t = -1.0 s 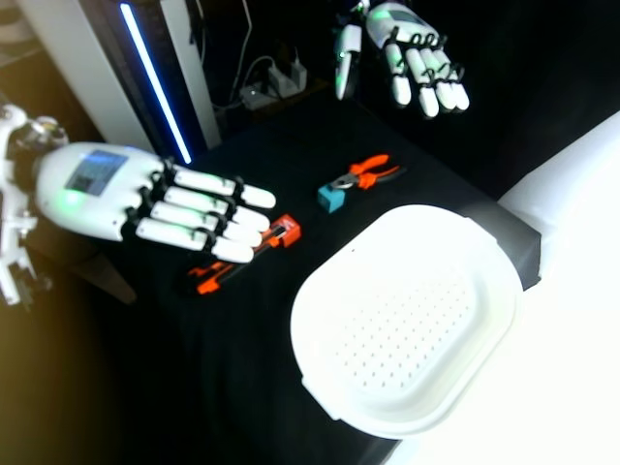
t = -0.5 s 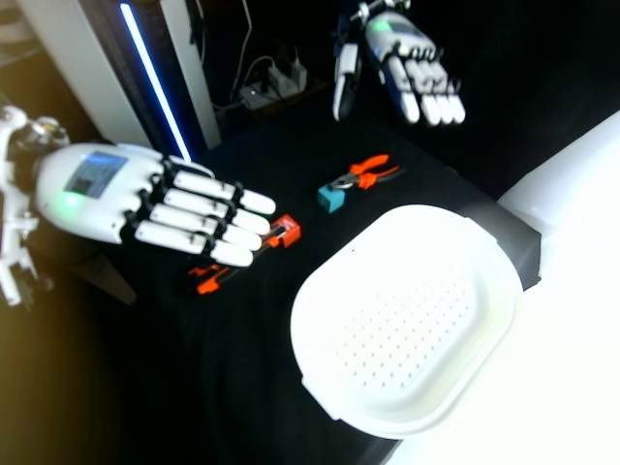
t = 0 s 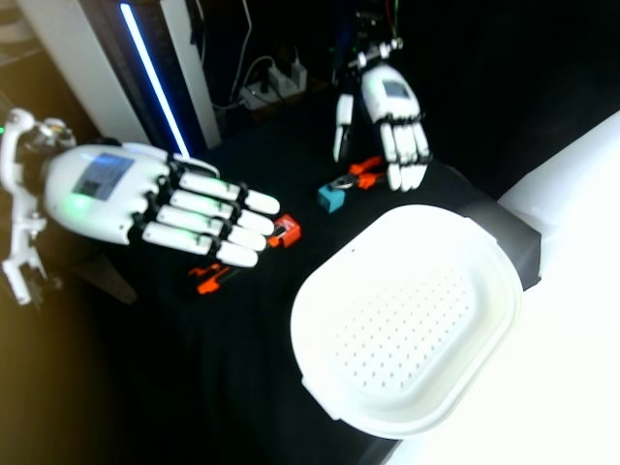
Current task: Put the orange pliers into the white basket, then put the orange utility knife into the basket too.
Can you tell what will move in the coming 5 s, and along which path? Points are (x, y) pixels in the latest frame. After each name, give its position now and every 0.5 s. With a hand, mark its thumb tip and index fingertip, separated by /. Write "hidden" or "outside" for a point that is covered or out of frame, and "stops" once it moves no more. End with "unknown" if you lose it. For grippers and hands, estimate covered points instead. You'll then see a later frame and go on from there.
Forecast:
orange pliers: (365, 175) (376, 167) (399, 126) (409, 193) (411, 281) (424, 290) (424, 290) (424, 290) (421, 288) (418, 286) (417, 286)
orange and black utility knife: (237, 260) (237, 260) (237, 260) (237, 260) (237, 260) (237, 260) (237, 260) (224, 247) (263, 243) (303, 240) (333, 275)
left robot hand: (218, 174)/(279, 207) (219, 178)/(279, 208) (220, 177)/(281, 206) (220, 185)/(281, 211) (221, 194)/(282, 213) (219, 191)/(279, 214) (234, 238)/(290, 250) (228, 242)/(269, 250) (271, 240)/(316, 245) (314, 238)/(363, 240) (355, 234)/(420, 250)
right robot hand: (336, 160)/(394, 189) (344, 176)/(385, 184) (372, 160)/(414, 147) (381, 212)/(427, 224) (385, 256)/(440, 309) (368, 204)/(449, 249) (371, 127)/(436, 139) (374, 114)/(443, 117) (372, 112)/(442, 115) stops

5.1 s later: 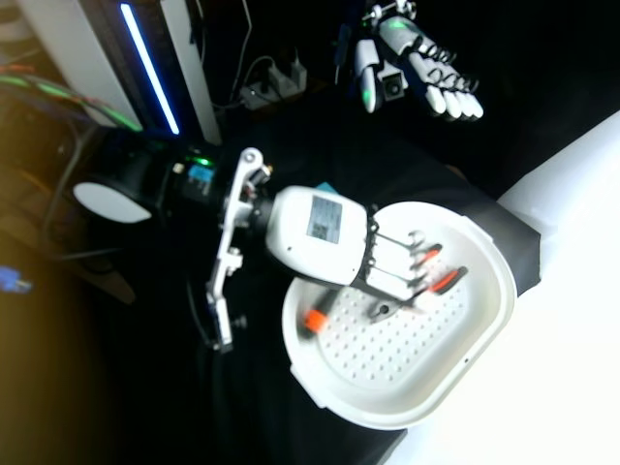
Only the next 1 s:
orange and black utility knife: (338, 288) (352, 312) (352, 312)
left robot hand: (362, 232)/(433, 254) (323, 191)/(387, 217) (199, 121)/(263, 134)
right robot hand: (369, 111)/(440, 112) (368, 96)/(444, 93) (363, 62)/(454, 58)

